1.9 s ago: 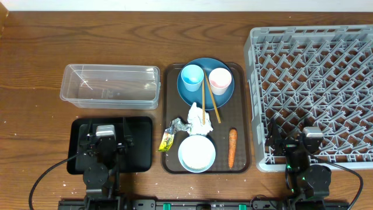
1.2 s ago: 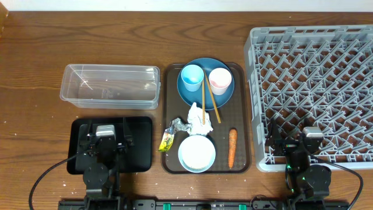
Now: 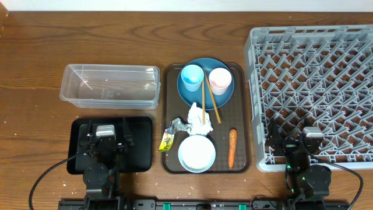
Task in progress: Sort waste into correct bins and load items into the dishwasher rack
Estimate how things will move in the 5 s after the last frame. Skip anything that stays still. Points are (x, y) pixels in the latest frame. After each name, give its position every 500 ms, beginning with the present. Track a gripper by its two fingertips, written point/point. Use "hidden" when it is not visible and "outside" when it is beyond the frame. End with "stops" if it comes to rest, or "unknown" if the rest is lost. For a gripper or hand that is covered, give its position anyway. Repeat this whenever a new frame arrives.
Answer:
robot's left gripper: (93, 120)/(124, 118) (93, 120)/(124, 118) (93, 120)/(124, 118) (125, 115)/(153, 126) (122, 110)/(151, 129) (135, 87)/(161, 97) (183, 116)/(204, 125) (200, 134)/(222, 146) (198, 124)/(214, 131) (187, 109)/(202, 113) (190, 114)/(203, 118)

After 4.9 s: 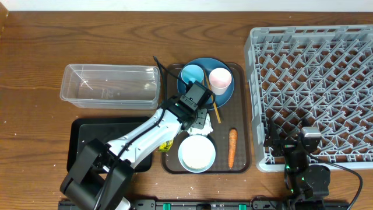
crumpled white napkin: (199, 121) (199, 121) (199, 121) (198, 121) hidden hidden hidden (129, 80) hidden (136, 90) (136, 90)
yellow foil wrapper: (173, 134) (173, 134) (172, 134) (171, 135) (175, 137) (180, 138) stops
robot's left gripper: (188, 113)/(202, 117) (191, 116)/(205, 120) (193, 119)/(202, 121) (197, 112)/(197, 112) (174, 84)/(175, 84) (131, 65)/(133, 64) (123, 74)/(125, 73) (131, 78)/(138, 77) (129, 81)/(149, 77) (142, 109)/(164, 107) (164, 125)/(184, 127)

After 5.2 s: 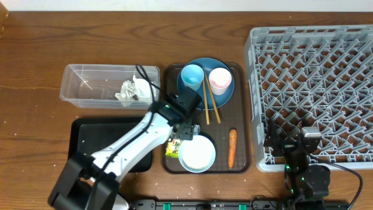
yellow foil wrapper: (180, 138) (180, 139) (180, 139) (180, 136) hidden hidden (118, 83) (118, 85) (118, 87) (118, 89) (117, 91)
robot's left gripper: (167, 129)/(187, 132) (170, 133)/(189, 136) (177, 134)/(186, 136) (175, 128)/(176, 128) (147, 89)/(148, 89) (119, 79)/(119, 79) (113, 85)/(123, 81) (109, 86)/(127, 79) (109, 87)/(127, 79) (124, 96)/(143, 89) (135, 92)/(155, 88)

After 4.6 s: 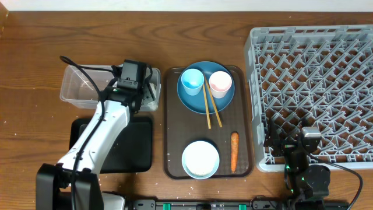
light blue bowl: (200, 160) (200, 160) (200, 160) (200, 160) (197, 156) (189, 147) (181, 137) (180, 132) stops
white rice: (200, 160) (200, 160) (200, 160) (200, 160) (197, 157) (189, 148) (181, 139) (180, 134) (180, 134) hidden hidden
robot's left gripper: (127, 97)/(146, 91) (139, 94)/(158, 90) (179, 123)/(191, 124) (190, 140)/(201, 144) (185, 149)/(196, 153) (177, 146)/(183, 148) (164, 127)/(172, 129) (157, 115)/(171, 119) (179, 120)/(194, 124) (194, 137)/(208, 143) (193, 136)/(206, 142)

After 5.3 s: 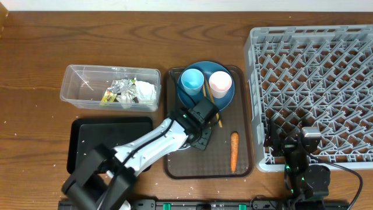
light blue bowl: (180, 132) (180, 131) hidden hidden (140, 121) (135, 121) (135, 126) (136, 128) (136, 126) (135, 124) (130, 122)
white rice: hidden hidden hidden hidden hidden (129, 125) (129, 133) (128, 142) (127, 148) stops
robot's left gripper: (193, 136)/(204, 141) (196, 136)/(197, 137) (197, 132)/(198, 132) (198, 129)/(198, 129) (178, 122)/(179, 122) (149, 115)/(149, 115) (145, 119)/(145, 119) (137, 124)/(138, 123) (138, 121)/(139, 121) (138, 119)/(138, 119) (131, 116)/(131, 116)

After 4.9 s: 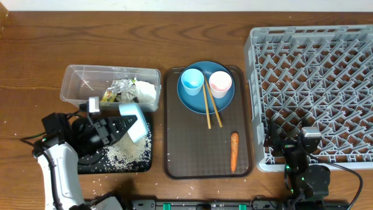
light blue bowl: (134, 122) (116, 122) (120, 122) (123, 122) (127, 122) (148, 129) (169, 135) (185, 138) (190, 138) (192, 141) (192, 142)
robot's left gripper: (135, 117)/(135, 117) (115, 114)/(115, 114) (114, 114)/(114, 114) (114, 114)/(114, 114) (130, 116)/(130, 116) (156, 122)/(156, 122) (187, 130)/(187, 130) (200, 142)/(201, 143) (207, 145)/(207, 145) (202, 145)/(208, 148) (197, 143)/(213, 152)

